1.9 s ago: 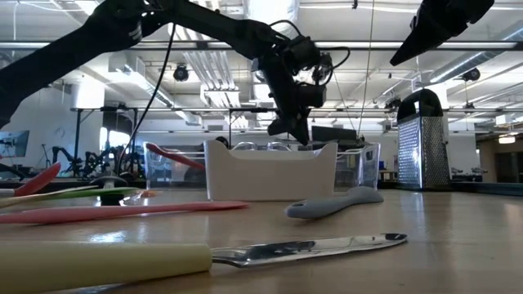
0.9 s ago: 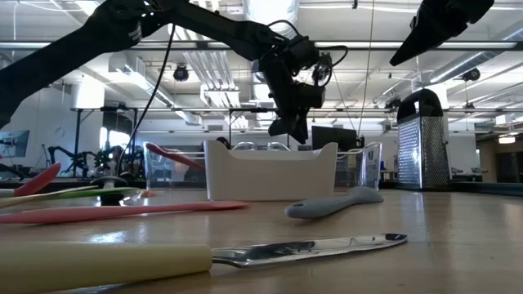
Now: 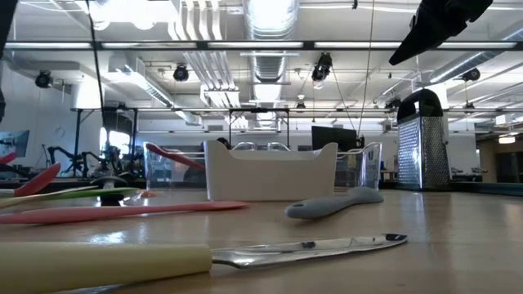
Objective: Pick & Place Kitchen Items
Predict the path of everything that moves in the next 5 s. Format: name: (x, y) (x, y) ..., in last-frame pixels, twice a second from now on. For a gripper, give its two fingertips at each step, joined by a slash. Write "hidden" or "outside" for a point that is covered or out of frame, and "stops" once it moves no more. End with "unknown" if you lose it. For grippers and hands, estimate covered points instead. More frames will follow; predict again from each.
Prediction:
white plastic bin: (270, 172) (270, 172) (270, 172) (270, 172) (268, 172) (263, 172) (257, 172) stops
pink silicone spatula: (120, 212) (120, 212) (120, 212) (120, 212) (120, 212) (120, 212) (120, 212) (120, 212) (122, 211) (151, 183) (187, 149)
robot's left gripper: outside outside outside (198, 86)/(182, 73) (236, 116)/(225, 105) (243, 182)/(235, 179) (234, 174)/(223, 169) (226, 195)/(221, 190) (214, 222)/(205, 224) (208, 224)/(203, 226) (213, 214)/(212, 214)
robot's right gripper: (392, 62)/(391, 63) (392, 62)/(391, 63) (381, 50)/(381, 52) (376, 42)/(376, 45) (376, 42)/(376, 45) (376, 43)/(376, 45) stops

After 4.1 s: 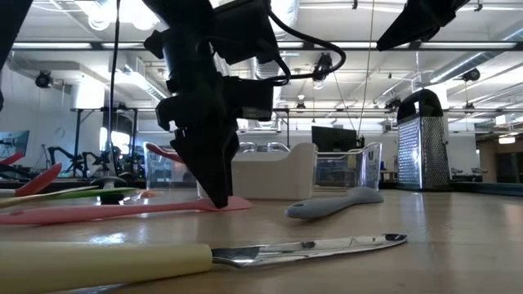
pink silicone spatula: (123, 211) (158, 177) (194, 143) (230, 109) (248, 116) (251, 147) (250, 158) (248, 163) stops
robot's left gripper: (213, 222)/(204, 225) (207, 225)/(204, 226) (216, 199)/(215, 198) (266, 109)/(265, 109) (275, 116)/(274, 117) (280, 158)/(278, 159) (289, 147)/(279, 155) (259, 97)/(250, 90) (282, 138)/(281, 138) (297, 168)/(297, 168) (294, 108)/(294, 108)
robot's right gripper: (379, 46)/(378, 49) (379, 46)/(378, 49) (379, 46)/(378, 49) (379, 47)/(379, 49) (379, 47)/(379, 50) (384, 53)/(383, 54) (386, 55)/(385, 57) (377, 48)/(377, 51) stops

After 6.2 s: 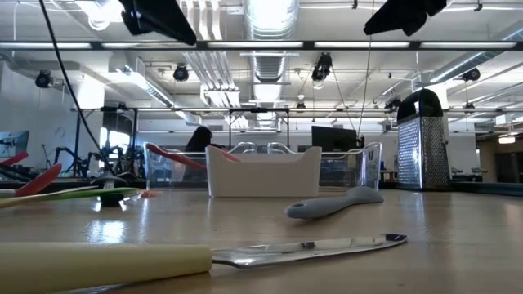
gray silicone spoon: (335, 203) (335, 203) (335, 203) (335, 203) (352, 203) (370, 156) (368, 69) (351, 47) (325, 54) (299, 60) (287, 55)
robot's left gripper: (194, 41)/(195, 39) (191, 58)/(194, 47) (194, 55)/(197, 42) (193, 54)/(194, 43) (192, 47)/(193, 35) (192, 44)/(193, 32) (198, 47)/(202, 36) (227, 35)/(228, 9) (222, 41)/(223, 8) (220, 64)/(222, 29) (224, 58)/(226, 24)
robot's right gripper: (367, 28)/(365, 32) (357, 86)/(346, 86) (351, 138)/(328, 137) (352, 186)/(324, 185) (362, 245)/(334, 237) (362, 165)/(355, 166) (328, 2)/(324, 6) (323, 20)/(321, 21) (295, 65)/(293, 63) (275, 55)/(272, 53) (254, 51)/(251, 49)

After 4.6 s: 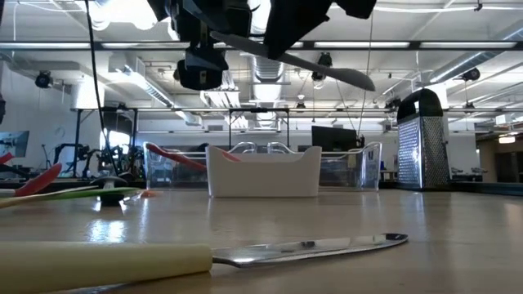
gray silicone spoon: (293, 61) (286, 53) (275, 50) (250, 67) (225, 84) (204, 101) (196, 138) (199, 153) (200, 163) stops
robot's left gripper: (223, 64)/(225, 29) (223, 55)/(224, 26) (224, 44)/(225, 36) (222, 57)/(222, 49) (181, 86)/(181, 85) (162, 94)/(161, 95) (159, 120)/(158, 122) (164, 136)/(162, 138) (162, 118)/(153, 126) (146, 80)/(150, 79) (133, 49)/(141, 33)
robot's right gripper: (272, 55)/(269, 53) (252, 50)/(250, 48) (253, 51)/(250, 48) (281, 25)/(272, 22) (353, 29)/(345, 28) (397, 51)/(394, 47) (413, 66)/(413, 64) (420, 82)/(419, 79) (420, 83)/(419, 81) (414, 80)/(414, 79) (407, 76)/(408, 77)

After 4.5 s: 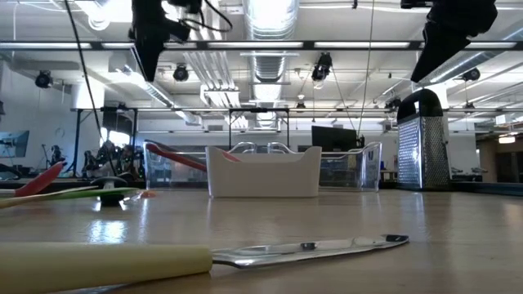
wooden spatula: (43, 196) (43, 196) (43, 196) (43, 196) (43, 196) (43, 196) (43, 196) (43, 196) (54, 196) (73, 182) (104, 139)
robot's left gripper: (147, 83)/(150, 83) (135, 50)/(143, 35) (85, 71)/(97, 46) (38, 129)/(62, 108) (23, 148)/(52, 128) (7, 174)/(38, 161) (11, 187)/(42, 179) (16, 213)/(48, 207) (51, 209)/(62, 208) (79, 198)/(80, 198) (146, 127)/(148, 126)
robot's right gripper: (414, 80)/(414, 79) (407, 76)/(408, 77) (407, 76)/(406, 76) (401, 73)/(400, 73) (402, 73)/(400, 73) (401, 74)/(400, 73) (401, 74)/(400, 73) (401, 73)/(400, 73) (398, 72)/(398, 71) stops

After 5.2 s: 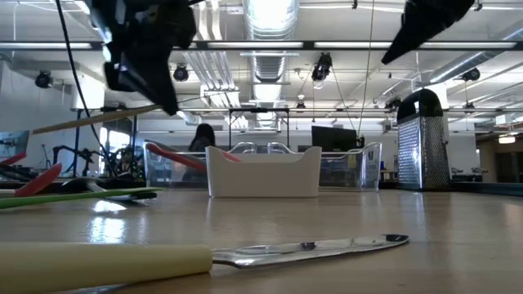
wooden spatula: (123, 114) (159, 85) (189, 60) (189, 54) (189, 49) (191, 47) (196, 49) (253, 100) (292, 122) (308, 122) (315, 128)
robot's left gripper: (176, 108)/(177, 107) (216, 64)/(216, 61) (223, 68)/(224, 65) (223, 64)/(223, 61) (224, 56)/(225, 53) (224, 55)/(225, 53) (227, 58)/(231, 44) (230, 66)/(234, 41) (226, 91)/(231, 70) stops
robot's right gripper: (383, 61)/(383, 62) (331, 39)/(325, 35) (278, 52)/(274, 38) (256, 60)/(252, 48) (254, 70)/(251, 63) (252, 75)/(251, 73) (252, 76)/(252, 76) (304, 98)/(304, 98) (326, 81)/(326, 81) (330, 82)/(330, 82) (322, 81)/(322, 81)

